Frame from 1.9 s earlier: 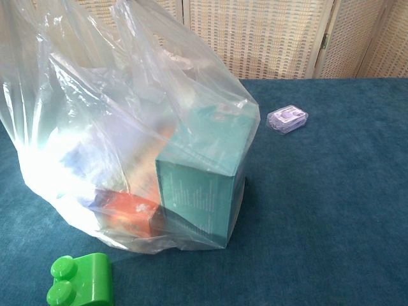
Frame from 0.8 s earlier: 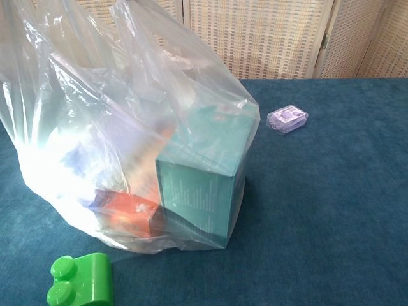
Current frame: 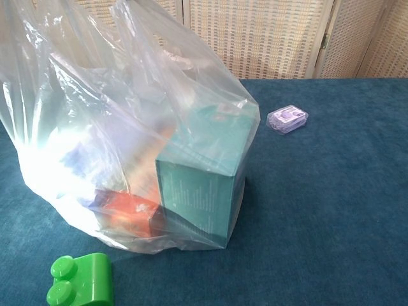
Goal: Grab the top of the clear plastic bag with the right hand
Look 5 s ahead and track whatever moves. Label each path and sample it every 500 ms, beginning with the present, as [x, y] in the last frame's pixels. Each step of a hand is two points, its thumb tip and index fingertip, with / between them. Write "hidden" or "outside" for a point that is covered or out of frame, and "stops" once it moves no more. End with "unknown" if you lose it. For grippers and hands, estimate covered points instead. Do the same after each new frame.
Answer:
clear plastic bag: [127, 122] [127, 122] [127, 122] [127, 124] [129, 125] [133, 124] [135, 120] [137, 119] [137, 120] [135, 121] [133, 120]
black five-fingered robot hand: outside outside outside outside outside [407, 166]/[389, 61] [405, 148]/[345, 40] [343, 133]/[263, 24] [260, 114]/[189, 17] [194, 112]/[133, 20] [137, 104]/[94, 24]

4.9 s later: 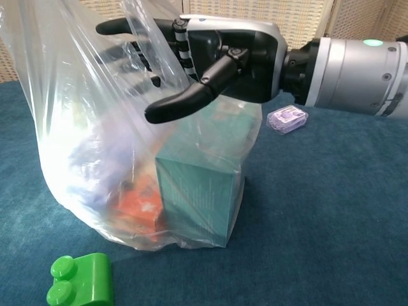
clear plastic bag: [134, 120] [128, 120] [125, 119] [124, 119] [124, 119] [127, 120] [131, 123] [132, 128] [133, 134] [134, 138] [136, 140]
teal box: [204, 171] [197, 170] [192, 170] [189, 170] stops
orange box: [147, 189] [139, 189] [134, 189] [131, 188] [128, 188] [128, 188] [130, 189] [130, 190] [128, 190] stops
lavender-blue package: [113, 155] [110, 154] [106, 153] [105, 152] [104, 151] [103, 150] [102, 152] [101, 152] [99, 150] [98, 149] [98, 148]
black five-fingered robot hand: [147, 115]/[97, 29] [99, 60]/[82, 5] [115, 3]/[83, 0] [125, 13]/[87, 0] [130, 19]/[91, 0] [117, 14]/[85, 0] [89, 2]/[65, 0] [66, 3]/[43, 0] [47, 6]/[22, 0] [42, 10]/[11, 5] [57, 10]/[36, 3]

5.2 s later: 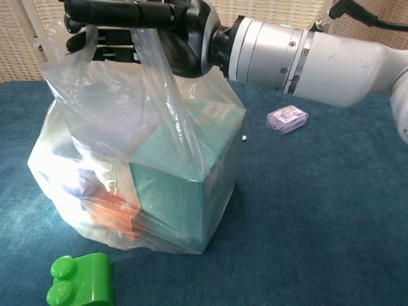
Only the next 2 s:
clear plastic bag: [136, 140] [137, 138] [138, 135] [142, 129] [154, 118]
teal box: [188, 171] [188, 171] [188, 171] [188, 171] [204, 158]
orange box: [127, 191] [127, 191] [127, 191] [127, 191] [151, 184]
lavender-blue package: [98, 147] [98, 147] [99, 148] [101, 149] [116, 149]
black five-fingered robot hand: [66, 8]/[55, 0] [86, 0]/[69, 0] [102, 0]/[75, 0] [115, 0]/[86, 0] [128, 0]/[100, 0]

